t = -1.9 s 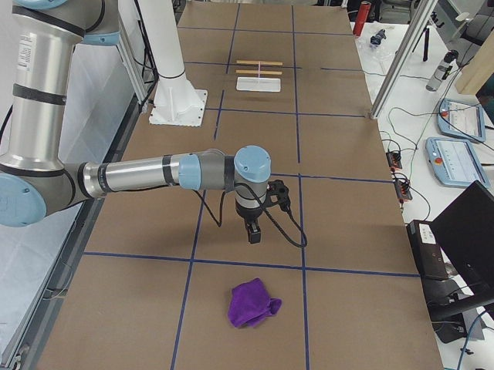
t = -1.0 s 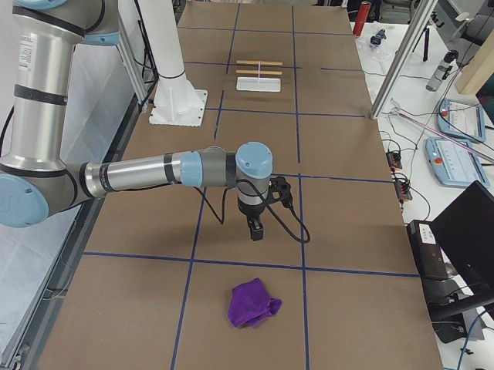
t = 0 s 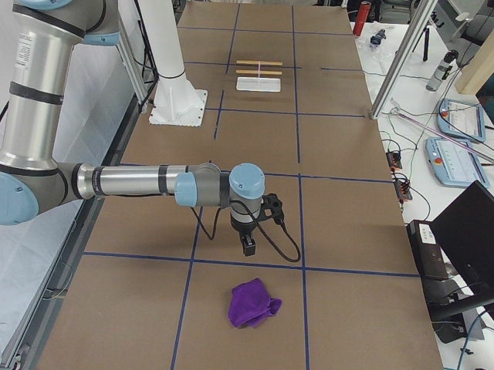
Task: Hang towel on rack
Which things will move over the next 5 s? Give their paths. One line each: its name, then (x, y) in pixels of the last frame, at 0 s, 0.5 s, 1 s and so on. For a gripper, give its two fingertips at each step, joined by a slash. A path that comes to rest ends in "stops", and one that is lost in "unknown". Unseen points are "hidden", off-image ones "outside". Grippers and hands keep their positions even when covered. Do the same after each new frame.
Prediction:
purple towel: (252, 304) (252, 304) (252, 304) (252, 304) (253, 300) (260, 278) (264, 217) (268, 157) (270, 110) (269, 95) (268, 85)
left gripper: (249, 255)/(249, 250) (250, 276)/(250, 271) (251, 292)/(250, 287) (252, 305)/(250, 300) (254, 297)/(252, 295) (262, 275)/(259, 273) (266, 212)/(263, 211) (270, 149)/(267, 148) (272, 101)/(269, 100) (268, 86)/(266, 84) (266, 76)/(264, 74)
right gripper: outside outside outside outside outside outside outside outside (298, 34)/(292, 31) (288, 54)/(284, 51) (283, 69)/(279, 66)

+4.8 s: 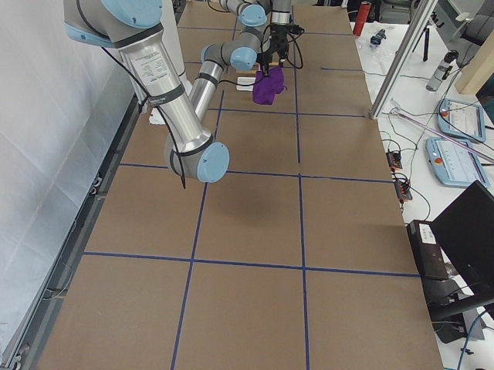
purple towel: (268, 86) (267, 84) (267, 82) (267, 79) (268, 85) (269, 94) (269, 99) (269, 92) (269, 85) (269, 80) (270, 75)
left gripper: (266, 76)/(264, 75) (265, 74)/(263, 73) (265, 72)/(262, 71) (264, 69)/(262, 68) (264, 70)/(262, 68) (265, 73)/(262, 70) (265, 78)/(261, 74) (262, 93)/(258, 89) (260, 103)/(256, 100) (260, 106)/(256, 103) (261, 108)/(256, 106)
right gripper: (283, 67)/(279, 63) (283, 73)/(279, 69) (284, 77)/(279, 73) (284, 77)/(279, 74) (282, 76)/(278, 74) (279, 75)/(276, 73) (277, 73)/(274, 71) (275, 63)/(272, 61) (274, 55)/(271, 53) (275, 50)/(272, 48) (277, 46)/(273, 42)

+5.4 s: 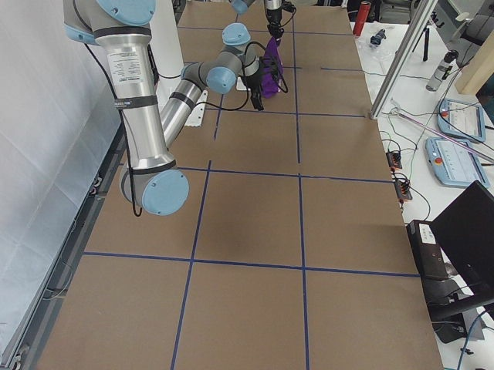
left gripper: (261, 110)/(256, 108) (261, 111)/(256, 108) (265, 129)/(261, 126) (271, 157)/(269, 154) (274, 192)/(273, 188) (275, 230)/(274, 225) (276, 250)/(275, 245) (276, 255)/(275, 249) (276, 259)/(275, 253) (275, 263)/(275, 257) (274, 267)/(274, 261)
right gripper: (278, 42)/(274, 39) (280, 47)/(276, 44) (285, 39)/(281, 36) (291, 23)/(289, 21) outside outside outside outside outside outside outside

